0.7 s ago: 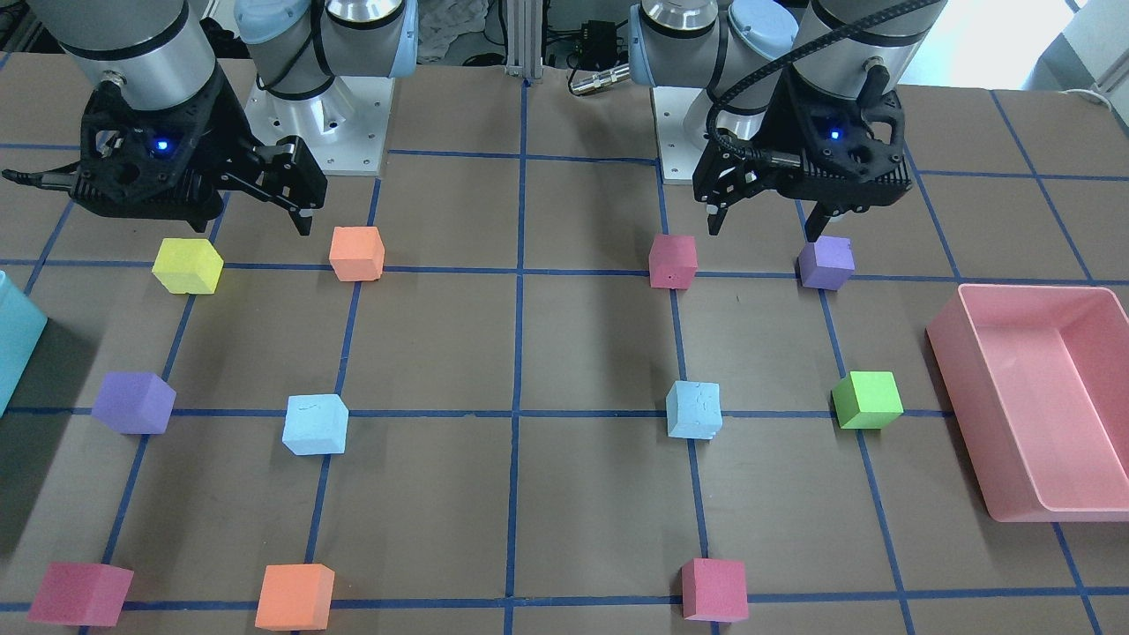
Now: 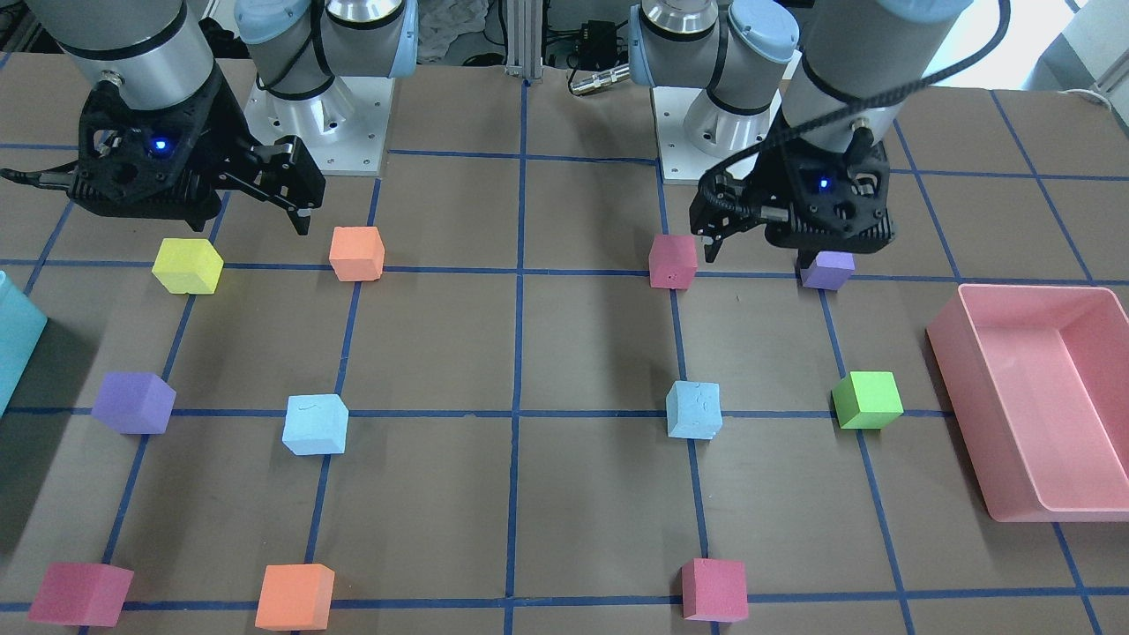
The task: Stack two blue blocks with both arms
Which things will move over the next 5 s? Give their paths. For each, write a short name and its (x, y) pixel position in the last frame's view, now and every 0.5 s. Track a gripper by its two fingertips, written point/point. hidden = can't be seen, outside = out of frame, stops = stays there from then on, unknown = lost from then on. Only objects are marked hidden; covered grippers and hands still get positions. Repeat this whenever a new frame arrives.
light blue block: (316, 423) (316, 423) (316, 423) (316, 423) (316, 423) (345, 435) (386, 451) (431, 462) (482, 464) (512, 466) (512, 466)
light blue block: (693, 409) (693, 409) (693, 409) (693, 409) (693, 409) (693, 409) (693, 409) (696, 413) (703, 423) (709, 431) (671, 445)
robot's left gripper: (794, 272)/(709, 266) (758, 360)/(685, 355) (733, 387)/(668, 383) (727, 397)/(664, 393) (724, 404)/(662, 400) (712, 407)/(670, 404) (708, 409)/(677, 408) (714, 410)/(682, 408) (727, 416)/(694, 415) (731, 426)/(697, 424) (720, 432)/(684, 431)
robot's right gripper: (303, 229)/(208, 225) (311, 266)/(220, 263) (323, 364)/(242, 361) (345, 409)/(275, 408) (351, 421)/(283, 423) (337, 432)/(294, 433) (386, 451)/(341, 449) (492, 468)/(449, 466) (528, 465)/(487, 465) (540, 463)/(482, 463) (482, 454)/(406, 450)

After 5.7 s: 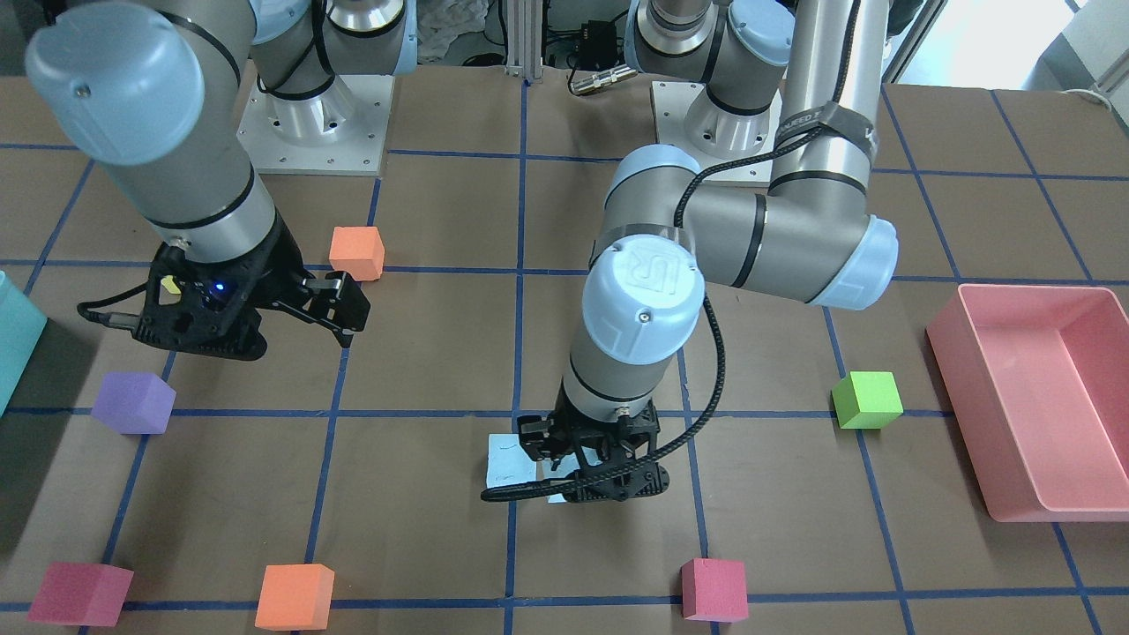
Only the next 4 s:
light blue block: (571, 473) (538, 466) (513, 457) (512, 448) stops
robot's left gripper: (603, 457)/(565, 461) (551, 453)/(514, 457) (532, 443)/(496, 445) (533, 441)/(497, 443) (533, 443)/(498, 446) (547, 443)/(482, 448) (593, 421)/(517, 427) (765, 362)/(682, 356) (827, 268)/(736, 255)
robot's right gripper: (349, 343)/(264, 332) (328, 308)/(241, 296) (327, 286)/(239, 276) (316, 270)/(225, 271) (302, 255)/(217, 243) (306, 236)/(223, 222) (303, 235)/(219, 221) stops

